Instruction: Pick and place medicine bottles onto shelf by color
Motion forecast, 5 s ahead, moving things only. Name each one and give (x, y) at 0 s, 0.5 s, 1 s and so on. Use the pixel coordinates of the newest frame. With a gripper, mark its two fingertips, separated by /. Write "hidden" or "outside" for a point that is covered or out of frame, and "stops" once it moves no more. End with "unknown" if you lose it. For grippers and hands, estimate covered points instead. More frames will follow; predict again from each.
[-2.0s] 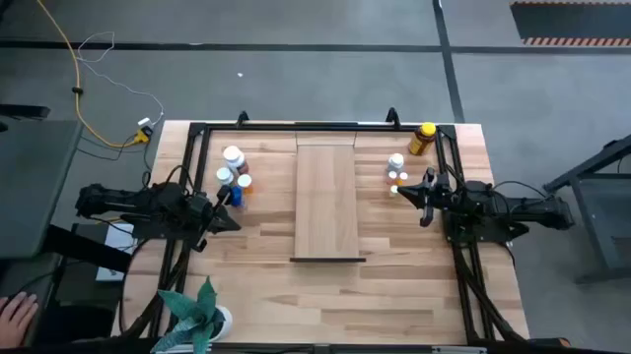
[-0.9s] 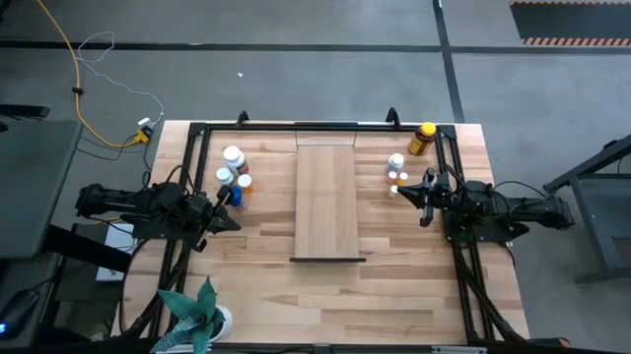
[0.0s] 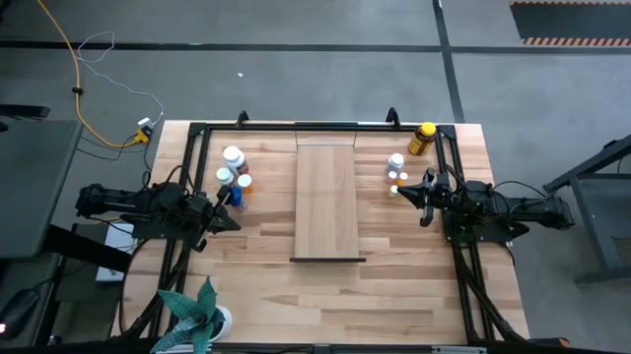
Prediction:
robot's left gripper: (240, 229)/(240, 229) (240, 229)/(240, 229) (240, 229)/(240, 229) (240, 229)/(240, 229) (240, 229)/(240, 229) (240, 229)/(240, 229) (240, 229)/(240, 229) (242, 212)/(242, 212) (245, 161)/(251, 175) (226, 147)/(244, 155) (226, 147)/(244, 153)

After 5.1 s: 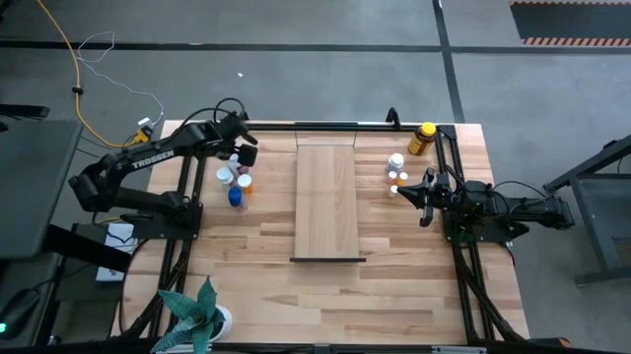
large white bottle with purple label: (236, 160) (236, 160) (235, 161) (254, 151) (293, 163) (308, 159) (312, 160) stops
robot's left gripper: (226, 148)/(244, 153) (227, 151)/(244, 157) (228, 150)/(240, 153) (252, 139)/(263, 144) (295, 150)/(302, 160) (307, 145)/(314, 156) (315, 145)/(322, 156) (315, 141)/(324, 155) (313, 129)/(323, 146) (288, 155)/(292, 176) (267, 174)/(267, 196)

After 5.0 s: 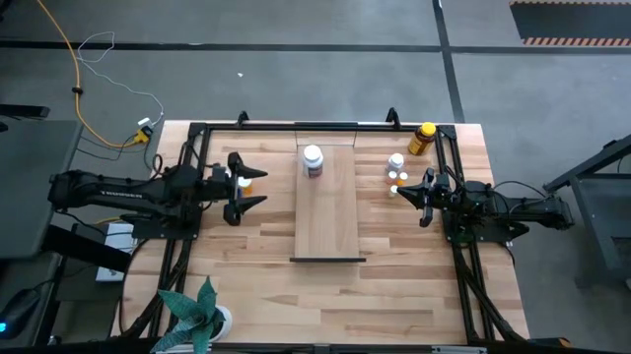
robot's right gripper: (398, 189)/(398, 189) (398, 189)/(398, 189) (407, 175)/(407, 175) (411, 156)/(414, 153) (413, 130)/(429, 130) (423, 129)/(437, 134) (422, 124)/(435, 129) (423, 120)/(435, 127) (421, 120)/(433, 128) (419, 122)/(430, 125) (395, 135)/(406, 131)

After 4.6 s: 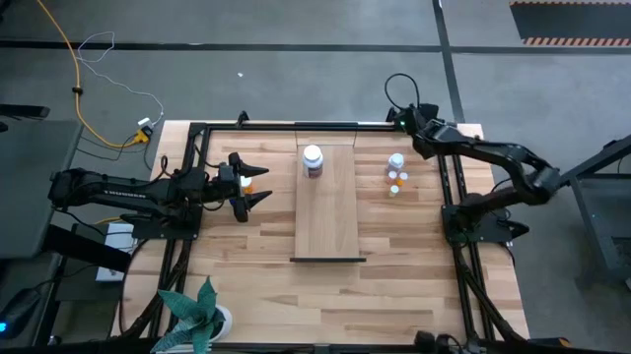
amber bottle with yellow cap: hidden hidden (353, 167) (343, 162) (340, 166) stops
medium white bottle: (394, 164) (394, 164) (394, 164) hidden hidden hidden (394, 164) (394, 164) (394, 164) (387, 171) (375, 183)
robot's right gripper: (419, 117)/(431, 120) (383, 147)/(393, 142) (345, 168)/(353, 160) (339, 162)/(347, 154) (335, 158)/(345, 147) (356, 168)/(365, 154) (381, 167)/(393, 160) (391, 157)/(405, 156) stops

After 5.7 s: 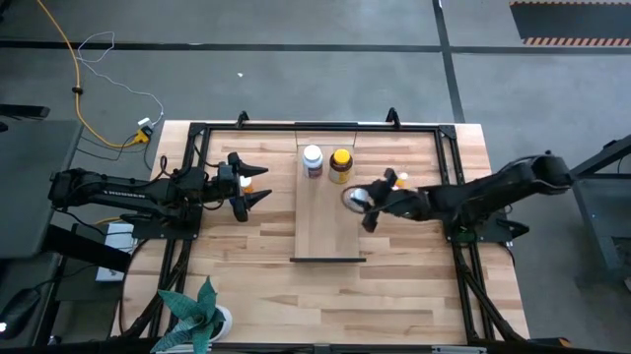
medium white bottle: (359, 200) hidden hidden hidden (343, 183) stops
robot's right gripper: (352, 197)/(357, 188) (337, 184)/(344, 178) (335, 178)/(343, 172) (335, 178)/(346, 170) (360, 175)/(373, 167) (384, 173)/(396, 171) (385, 175)/(397, 173) (384, 176)/(396, 175) (385, 175)/(398, 174) (385, 174)/(394, 173) (386, 174)/(393, 173)

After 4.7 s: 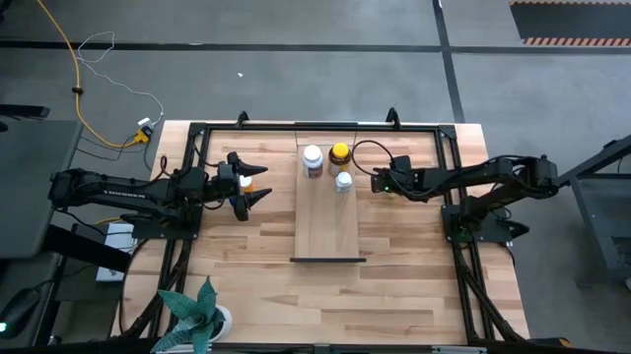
robot's right gripper: (387, 174)/(393, 173) (383, 169)/(390, 167) (351, 195)/(355, 191) (340, 201)/(344, 196) (338, 201)/(342, 196) (336, 198)/(345, 188) (351, 191)/(363, 177) (384, 177)/(400, 172) (403, 174)/(419, 174) (402, 175)/(414, 175) (404, 176)/(411, 176)

